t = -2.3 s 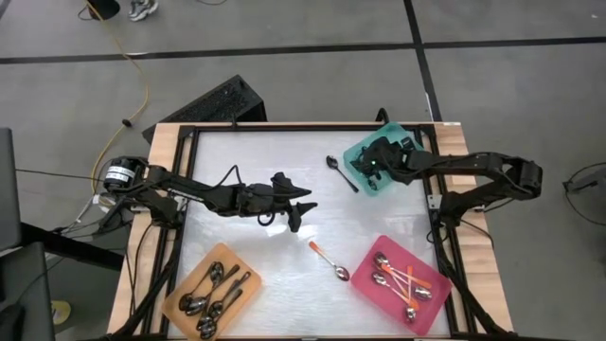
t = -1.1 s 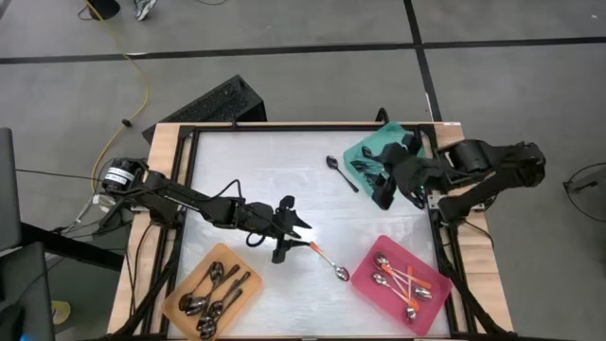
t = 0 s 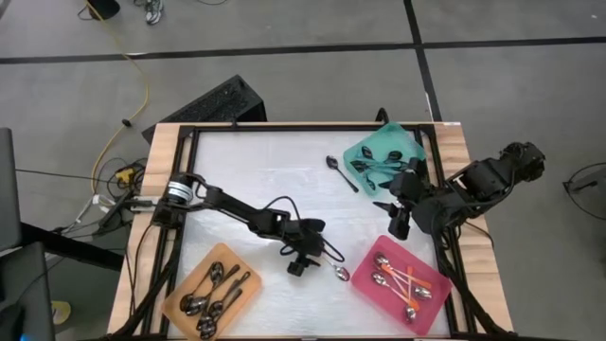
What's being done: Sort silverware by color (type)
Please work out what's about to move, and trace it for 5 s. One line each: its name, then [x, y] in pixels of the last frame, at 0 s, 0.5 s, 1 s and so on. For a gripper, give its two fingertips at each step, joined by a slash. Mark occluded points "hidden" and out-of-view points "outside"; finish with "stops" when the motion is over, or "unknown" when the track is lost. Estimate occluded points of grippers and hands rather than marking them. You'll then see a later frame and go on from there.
orange-handled silver spoon: [331, 262] [333, 256] [332, 248] [328, 237] [310, 221] [290, 207] [294, 214] [304, 221] [311, 217] [317, 219] [322, 219]
robot's left gripper: [325, 252]/[320, 264] [325, 252]/[323, 259] [326, 252]/[326, 252] [321, 242]/[321, 242] [311, 219]/[311, 219] [288, 208]/[288, 208] [295, 214]/[294, 215] [305, 223]/[305, 224] [314, 219]/[314, 220] [315, 222]/[315, 222] [320, 223]/[320, 223]
robot's right gripper: [373, 202]/[379, 185] [373, 202]/[379, 185] [373, 202]/[379, 185] [374, 200]/[381, 184] [378, 206]/[384, 189] [366, 212]/[375, 196] [335, 221]/[342, 207] [323, 215]/[326, 200] [315, 220]/[319, 205] [315, 222]/[318, 206] [314, 217]/[317, 201]

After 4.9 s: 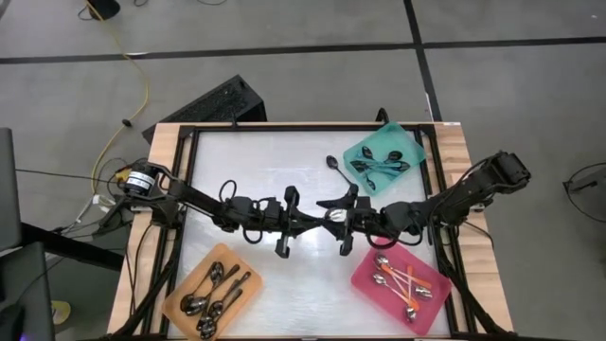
orange-handled silver spoon: [322, 220] [321, 218] [326, 219] [355, 228] [384, 237] [388, 254] [392, 271] [394, 286] [395, 295] stops
robot's right gripper: [314, 217]/[317, 201] [315, 212]/[315, 210] [316, 209]/[316, 209] [341, 190]/[341, 190] [377, 237]/[377, 237] [394, 279]/[395, 279] [394, 280]/[395, 279] [393, 281]/[396, 278] [391, 285]/[394, 281] [360, 238]/[362, 236] [344, 205]/[344, 205]

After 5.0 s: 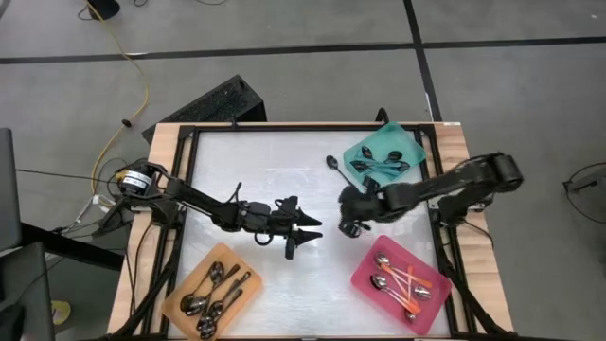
robot's left gripper: [322, 224]/[323, 234] [303, 215]/[305, 225] [296, 207]/[299, 217] [293, 206]/[297, 216] [293, 205]/[296, 214] stops
robot's right gripper: [344, 205]/[344, 205] [350, 188]/[350, 188] [350, 178]/[350, 178] [343, 187]/[343, 187] [342, 187]/[342, 187] [348, 174]/[348, 174] [349, 175]/[349, 175] [342, 192]/[342, 192] [333, 215]/[333, 214] [332, 189]/[336, 183] [327, 189]/[336, 180]

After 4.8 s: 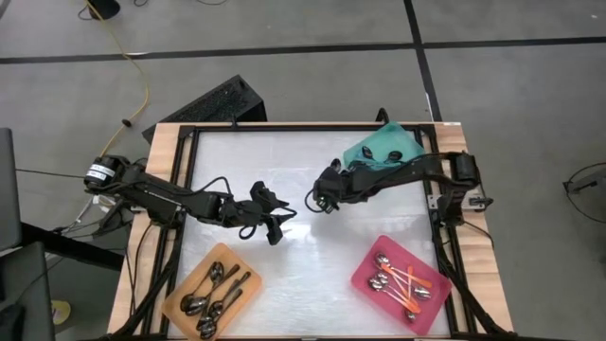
black spoon: [333, 178] [333, 178] [332, 177] [328, 182] [322, 191] [321, 206] [320, 212] [318, 213] stops
robot's left gripper: [289, 204]/[293, 213] [289, 204]/[293, 213] [289, 204]/[293, 213] [289, 202]/[293, 212] [274, 188]/[278, 198] [252, 176]/[257, 185] [245, 193]/[245, 202] [239, 199]/[236, 208] [214, 186]/[210, 196] [232, 207]/[228, 217] [235, 211]/[232, 221]
robot's right gripper: [329, 189]/[338, 179] [327, 184]/[337, 177] [325, 183]/[335, 177] [327, 186]/[333, 182] [328, 196]/[329, 196] [326, 216]/[326, 216] [324, 220]/[324, 220] stops

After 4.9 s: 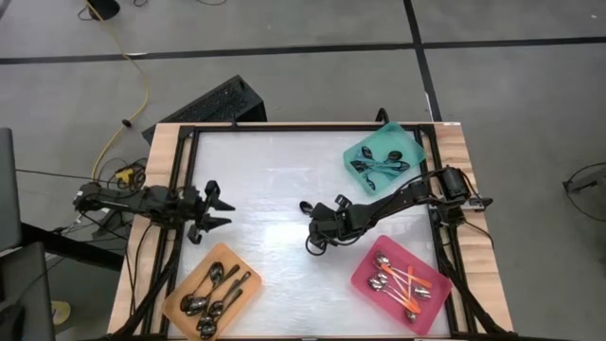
black spoon: [317, 216] [316, 216] [313, 218] [310, 220] [287, 228] [265, 228] [249, 253] [233, 278] [228, 281] [222, 284] [217, 286]
robot's left gripper: [235, 209]/[232, 219] [237, 200]/[235, 210] [235, 183]/[236, 193] stops
robot's right gripper: [321, 224]/[321, 223] [320, 223]/[321, 222] [318, 220]/[318, 220] [313, 223]/[313, 223] [292, 231]/[292, 231] [271, 231]/[271, 231] [260, 246]/[260, 246] [244, 275]/[244, 275] [218, 295]/[218, 295] [217, 288]/[217, 287] [222, 288]/[221, 286]

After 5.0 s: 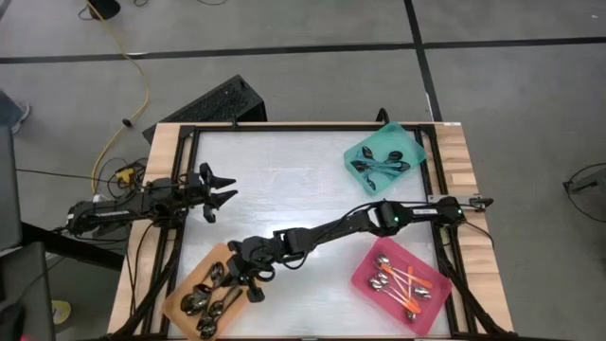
black spoon: [217, 286] [235, 302] stops
robot's right gripper: [222, 288]/[221, 286] [221, 284]/[219, 276] [240, 249]/[237, 240] [299, 191]/[295, 182] [392, 165]/[388, 155] [410, 173]/[409, 164] [397, 189]/[396, 181] [382, 197]/[381, 189] stops

